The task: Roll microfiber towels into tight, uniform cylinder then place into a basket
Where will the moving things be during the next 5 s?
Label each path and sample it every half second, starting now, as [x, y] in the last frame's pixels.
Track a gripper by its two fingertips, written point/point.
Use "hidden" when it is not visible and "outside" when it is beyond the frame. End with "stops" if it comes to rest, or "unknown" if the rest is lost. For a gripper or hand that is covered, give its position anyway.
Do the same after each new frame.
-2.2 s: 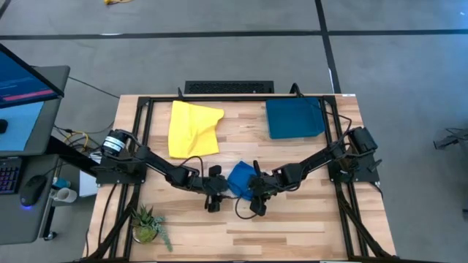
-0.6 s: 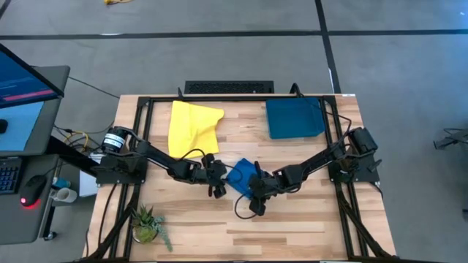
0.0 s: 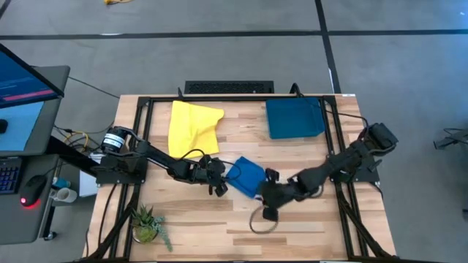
blue microfiber towel: [246, 177] [246, 177] [246, 177] [246, 177] [246, 175] [245, 172] [243, 169] stops
robot's right gripper: [255, 200]/[256, 194] [247, 209]/[246, 204] [247, 208]/[245, 199] [246, 207]/[244, 199] [246, 198]/[246, 191] [248, 195]/[248, 188] [251, 191]/[251, 185] [251, 184]/[252, 178] [253, 188]/[254, 182] [253, 186]/[252, 177] [251, 185]/[251, 177]

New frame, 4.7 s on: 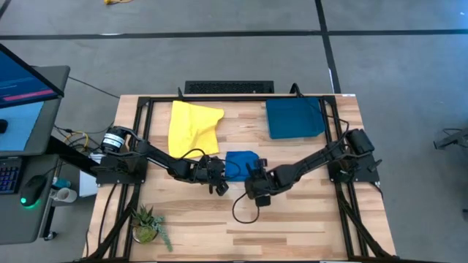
blue microfiber towel: [242, 167] [242, 167] [242, 167] [241, 167] [240, 167] [240, 169] [240, 167] [240, 168] [240, 168] [241, 175] [241, 184]
robot's left gripper: [222, 172]/[226, 178] [222, 172]/[226, 178] [222, 172]/[226, 178] [222, 172]/[225, 179] [223, 174]/[225, 182] [224, 179]/[224, 187] [229, 182]/[228, 190] [233, 176]/[232, 184] [232, 177]/[231, 182] [233, 188]/[233, 188] [231, 200]/[231, 200]
robot's right gripper: [253, 185]/[252, 177] [251, 183]/[251, 175] [252, 182]/[252, 175] [252, 180]/[253, 176] [252, 179]/[253, 178] [253, 181]/[253, 181] [251, 179]/[251, 179] [252, 180]/[252, 180] [252, 180]/[252, 180] [254, 188]/[254, 188] [255, 199]/[257, 193]

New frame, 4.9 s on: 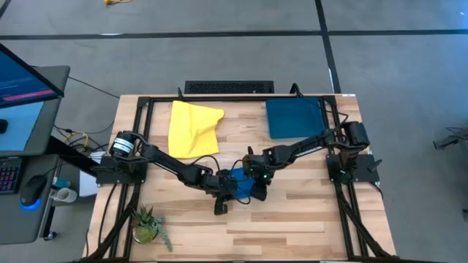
robot's left gripper: [232, 198]/[232, 199] [231, 200]/[231, 200] [231, 199]/[231, 199] [231, 198]/[231, 198] [231, 198]/[231, 198] [231, 195]/[231, 195] [229, 190]/[229, 194] [226, 189]/[225, 197] [225, 194]/[223, 202] [227, 191]/[224, 199] [229, 185]/[227, 194]
robot's right gripper: [255, 197]/[256, 192] [258, 198]/[258, 192] [256, 206]/[255, 199] [251, 203]/[250, 197] [250, 195]/[249, 190] stops

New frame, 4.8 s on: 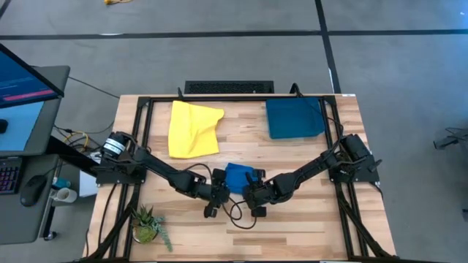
blue microfiber towel: [238, 180] [239, 180] [239, 179] [240, 179] [237, 195] [236, 203] [238, 199] [239, 200] stops
robot's left gripper: [229, 190]/[227, 198] [227, 185]/[226, 193] [226, 177]/[226, 184] [225, 182]/[225, 182] [220, 207]/[220, 208] [217, 215]/[217, 215] [219, 210]/[219, 211] [217, 209]/[216, 214] [227, 208]/[225, 215] [232, 210]/[230, 217] [233, 210]/[231, 217]
robot's right gripper: [250, 196]/[250, 191] [250, 196]/[250, 191] [251, 196]/[251, 192] [251, 196]/[251, 195] [252, 217]/[252, 216] [252, 216]/[252, 215] [254, 209]/[254, 208] stops

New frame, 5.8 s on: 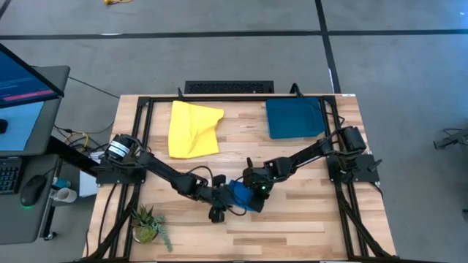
blue microfiber towel: [244, 196] [243, 193] [243, 189] [243, 188] [242, 188] [242, 187] [241, 186] [238, 184] [239, 187] [240, 192] [241, 199]
robot's left gripper: [229, 198]/[229, 205] [228, 198]/[229, 205] [229, 195]/[231, 201] [229, 195]/[230, 201] [229, 196]/[230, 201] [229, 196]/[230, 202] [228, 192]/[229, 198] [226, 192]/[225, 198] [228, 191]/[227, 197] [228, 187]/[227, 193] [224, 206]/[224, 208]
robot's right gripper: [253, 209]/[254, 207] [258, 208]/[259, 204] [259, 205]/[258, 199] [252, 215]/[250, 208] [251, 206]/[248, 196] [255, 200]/[253, 191] [253, 194]/[254, 190] [251, 195]/[251, 194] [250, 198]/[250, 197] [251, 200]/[251, 199] [254, 208]/[254, 207]

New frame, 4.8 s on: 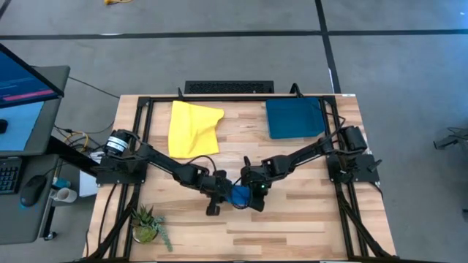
robot's left gripper: [226, 200]/[225, 201] [222, 207]/[221, 209] [223, 211]/[222, 213] [232, 209]/[232, 209] [236, 206]/[236, 206] [234, 199]/[234, 199] [232, 198]/[232, 198] stops
robot's right gripper: [253, 206]/[253, 204] [257, 207]/[258, 206] [256, 207]/[257, 206] [256, 207]/[257, 206] [256, 207]/[256, 206] [256, 208]/[257, 207] [255, 209]/[258, 204] [265, 201]/[265, 193] [254, 209]/[253, 202] [259, 198]/[259, 196] [261, 201]/[261, 200]

